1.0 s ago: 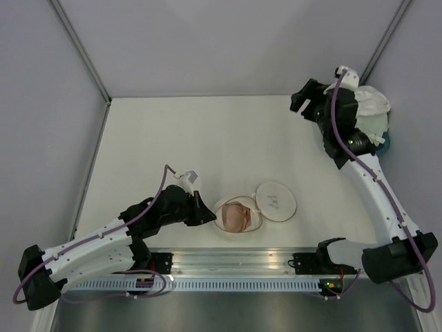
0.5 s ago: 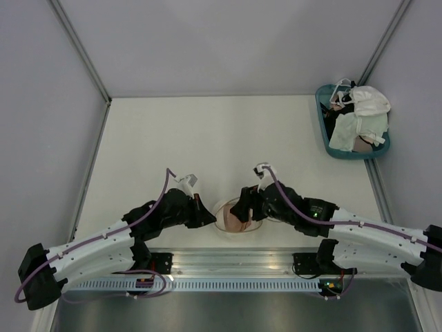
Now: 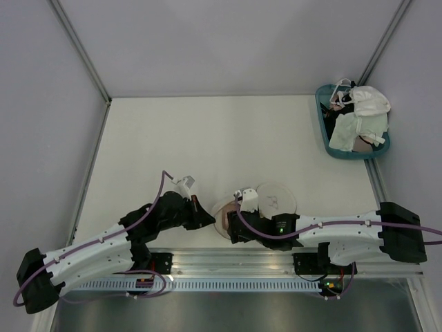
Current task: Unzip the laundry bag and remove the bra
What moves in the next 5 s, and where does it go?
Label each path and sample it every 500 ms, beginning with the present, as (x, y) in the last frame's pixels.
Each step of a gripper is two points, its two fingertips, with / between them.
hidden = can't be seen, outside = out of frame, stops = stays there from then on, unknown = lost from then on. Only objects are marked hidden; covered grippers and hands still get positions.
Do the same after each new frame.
white mesh laundry bag: (254, 210) (253, 210) (249, 213) (239, 222) (247, 213) (249, 208) stops
pink satin bra: (235, 217) (235, 218) (232, 221) (228, 227) (237, 202) (269, 163) (300, 128) (316, 111) (343, 103) (365, 95) (363, 100)
robot's right gripper: (228, 230)/(243, 225) (229, 221)/(246, 217) (229, 219)/(230, 219) (225, 224)/(225, 224) (242, 204)/(242, 204) (270, 169)/(271, 169) (312, 129)/(313, 129) (284, 100)/(284, 100) (358, 66)/(358, 66) (373, 82)/(373, 82) (348, 79)/(368, 93)

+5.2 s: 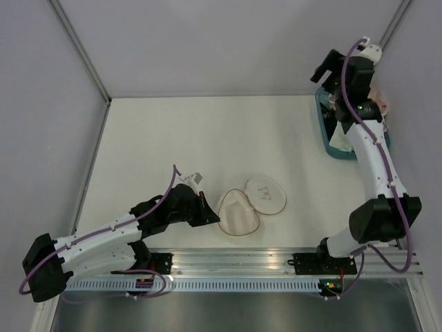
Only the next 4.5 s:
white mesh laundry bag: (250, 206) (245, 206) (239, 205) (233, 209) (226, 215) (219, 222) (216, 223) stops
robot's left gripper: (219, 218)/(219, 218) (209, 206)/(209, 206) (200, 207)/(200, 207) (199, 209)/(199, 209) (199, 208)/(199, 208) (197, 205)/(197, 205) (178, 210)/(193, 199) (169, 207)/(184, 197) (164, 194)/(178, 194) (164, 194)/(175, 200)
robot's right gripper: (319, 70)/(342, 81) (265, 175)/(287, 181) (265, 206)/(279, 213) (269, 212)/(270, 213) (260, 191)/(260, 191) (216, 224)/(216, 224) (210, 234)/(210, 234) (207, 235)/(221, 211) (240, 203)/(261, 187) (261, 193)/(281, 180)

